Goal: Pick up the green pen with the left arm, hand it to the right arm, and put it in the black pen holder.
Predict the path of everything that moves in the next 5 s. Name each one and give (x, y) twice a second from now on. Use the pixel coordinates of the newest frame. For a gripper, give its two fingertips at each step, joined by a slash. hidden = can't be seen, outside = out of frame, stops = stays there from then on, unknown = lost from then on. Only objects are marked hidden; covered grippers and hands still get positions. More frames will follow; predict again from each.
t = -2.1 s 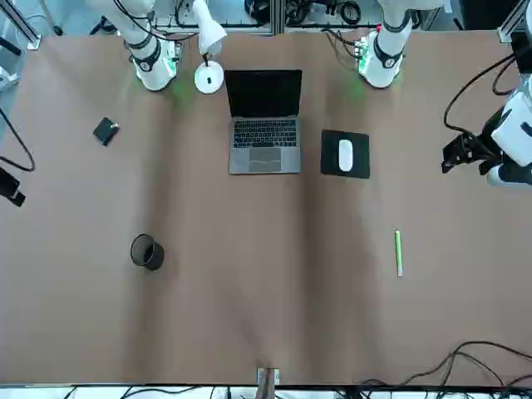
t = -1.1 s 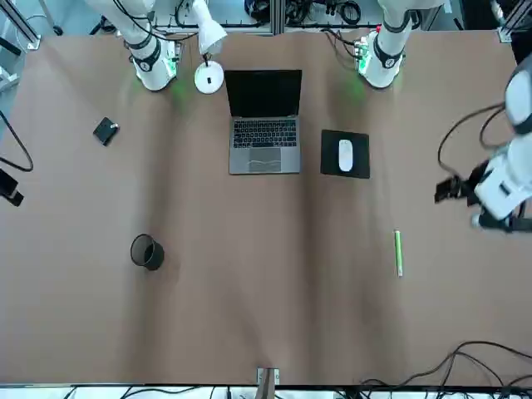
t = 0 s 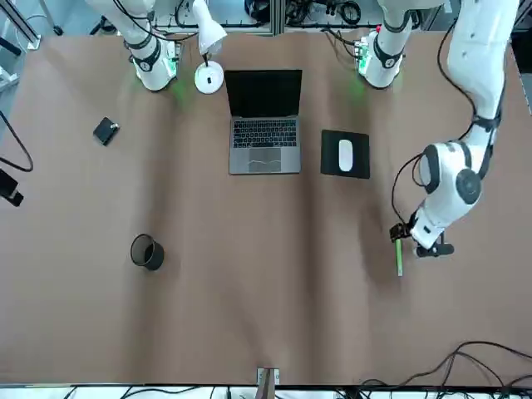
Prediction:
green pen: (398, 254) (398, 254) (398, 254) (402, 256) (410, 264) (388, 255) (344, 239) (306, 225) (291, 217) (276, 209) (270, 208)
left gripper: (19, 204)/(0, 199) (19, 204)/(0, 199) (19, 204)/(0, 199) (19, 204)/(0, 199) (21, 205)/(0, 199) (56, 207)/(30, 198) (139, 215)/(117, 199) (204, 226)/(189, 205) (224, 230)/(212, 207) (245, 234)/(234, 210) (252, 234)/(245, 213)
right gripper: (392, 240)/(413, 239) (393, 239)/(406, 239) (395, 238)/(402, 238) (397, 239)/(404, 239) (409, 246)/(415, 248) (392, 240)/(399, 244) (354, 228)/(359, 234) (322, 216)/(325, 223) (307, 208)/(310, 215) (293, 200)/(296, 208) (287, 199)/(290, 206)

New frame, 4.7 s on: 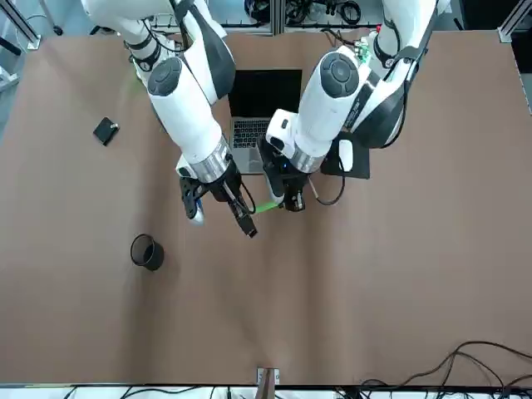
green pen: (270, 206) (270, 209) (271, 214) (271, 214) (261, 220) (224, 235) (173, 252) (145, 260) (139, 263) (139, 260) (139, 258)
left gripper: (253, 236)/(244, 211) (252, 232)/(246, 214) (251, 228)/(249, 220) (251, 228)/(249, 220) (245, 234)/(242, 227) (211, 252)/(208, 245) (164, 272)/(162, 265) (139, 277)/(136, 273) (135, 277)/(129, 278) (135, 273)/(129, 275) (136, 270)/(130, 272)
right gripper: (287, 197)/(290, 204) (287, 200)/(290, 208) (288, 204)/(291, 212) (286, 201)/(293, 217) (312, 202)/(323, 222) (354, 181)/(379, 204) (403, 160)/(441, 176) (433, 158)/(471, 161) (441, 153)/(480, 155) stops

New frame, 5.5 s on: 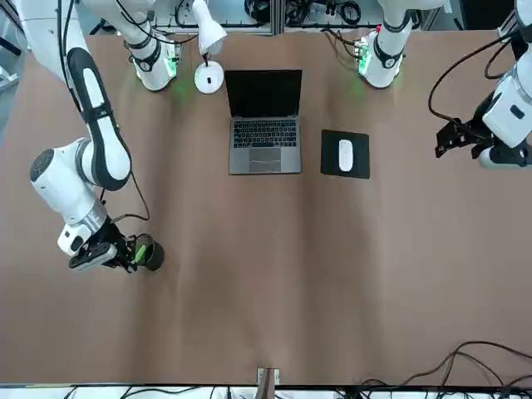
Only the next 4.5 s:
left gripper: (136, 267)/(130, 268) (141, 265)/(135, 268) (147, 256)/(130, 273) (139, 257)/(118, 272) (132, 257)/(106, 271) (118, 251)/(87, 261) (67, 206)/(28, 211) (35, 192)/(3, 193) (29, 192)/(0, 192) (28, 193)/(0, 193)

